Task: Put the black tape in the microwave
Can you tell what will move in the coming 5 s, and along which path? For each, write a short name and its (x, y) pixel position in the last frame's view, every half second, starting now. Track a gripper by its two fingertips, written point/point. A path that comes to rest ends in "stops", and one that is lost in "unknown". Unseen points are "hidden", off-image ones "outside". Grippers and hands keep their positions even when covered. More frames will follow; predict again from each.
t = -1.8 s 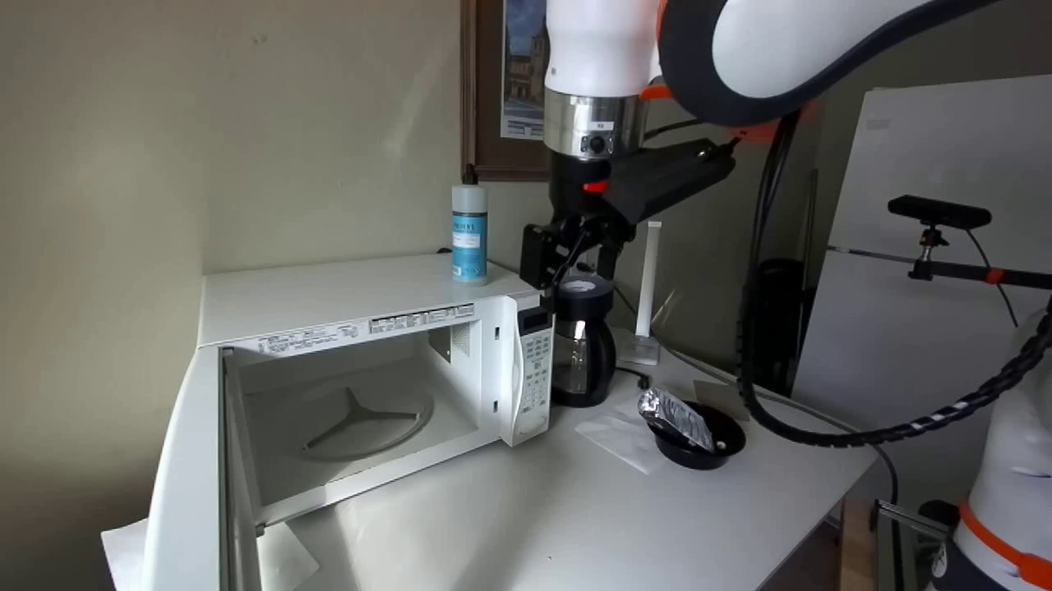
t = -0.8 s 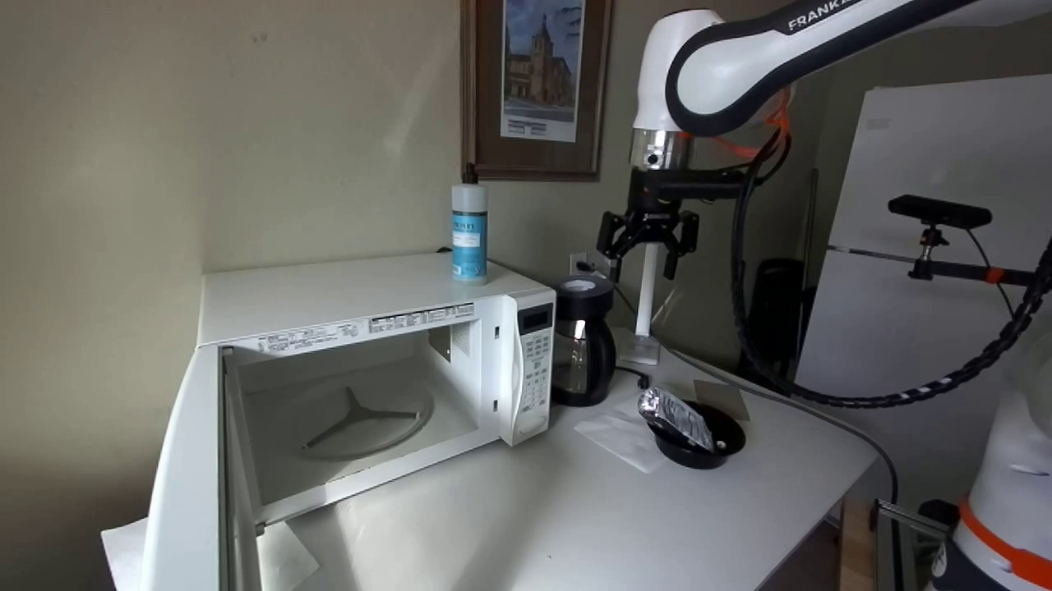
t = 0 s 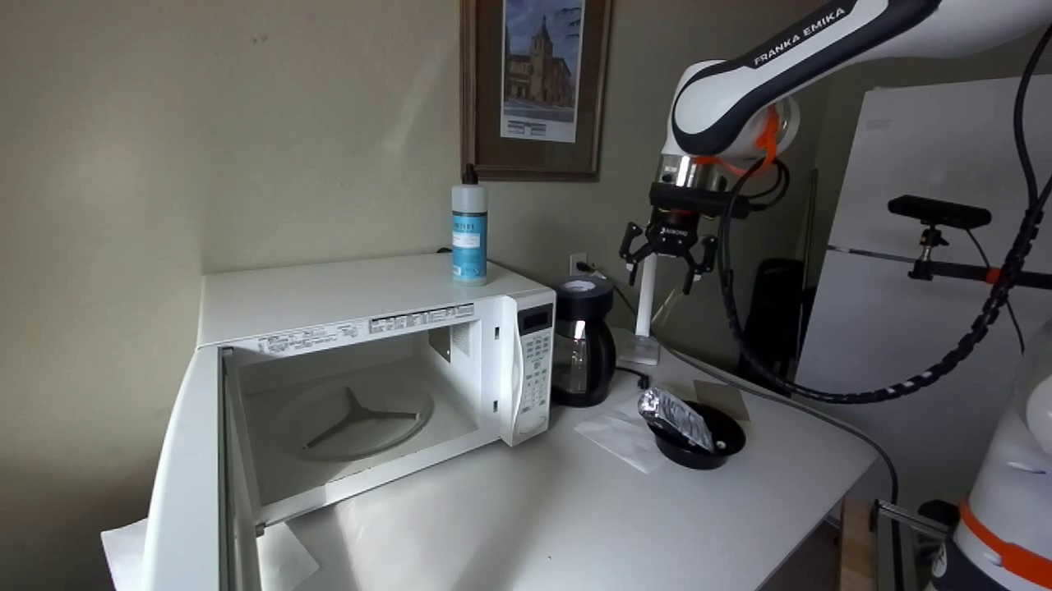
black tape roll: (584, 295) (584, 295) (584, 295) (584, 295) (584, 295) (584, 295) (584, 295) (591, 292) (608, 287) (609, 296) (610, 306)
gripper: (685, 294)/(635, 287) (684, 292)/(642, 278) (661, 276)/(627, 260) (643, 277)/(609, 259) (632, 287)/(597, 271) (622, 297)/(587, 283) (613, 305)/(589, 296) (616, 306)/(598, 299) (654, 292)/(633, 285) (670, 312)/(643, 305) (661, 319)/(632, 313)

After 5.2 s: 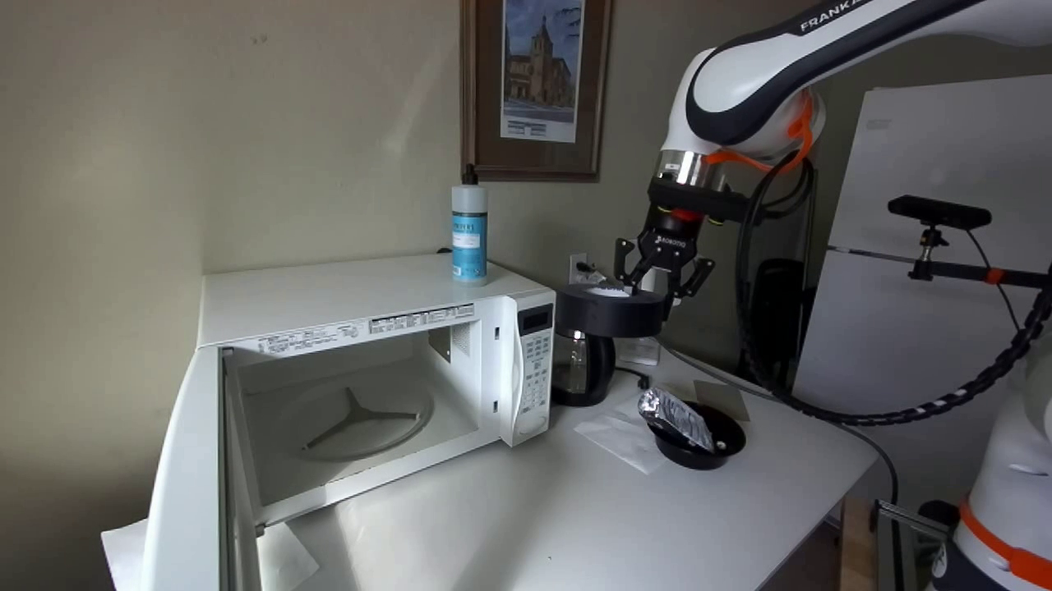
black tape roll: (610, 310) (596, 356) (556, 393) (523, 408) (488, 422) (472, 413) (457, 404) (431, 404) (404, 404) (385, 399) (370, 396)
gripper: (662, 320)/(633, 313) (655, 360)/(625, 357) (600, 394)/(569, 392) (590, 402)/(559, 401) (545, 425)/(512, 422) (523, 398)/(495, 392) (508, 408)/(480, 403) (485, 424)/(458, 419) (457, 409)/(430, 405) (439, 403)/(412, 401) (422, 397)/(396, 397)

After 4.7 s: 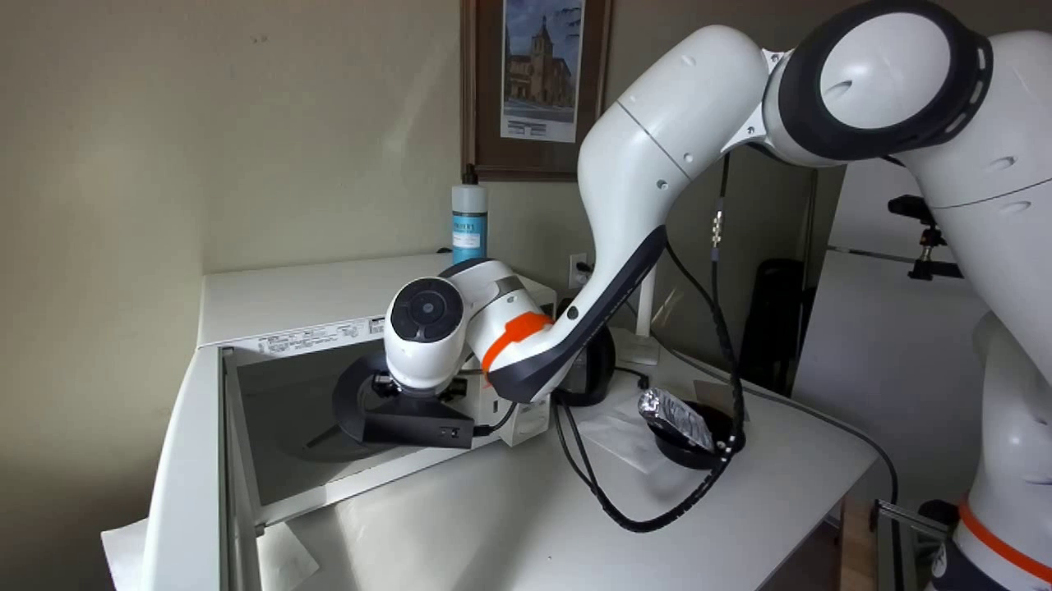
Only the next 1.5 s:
gripper: (431, 400)/(405, 398) (420, 396)/(393, 395) (417, 377)/(376, 376) (412, 382)/(358, 380)

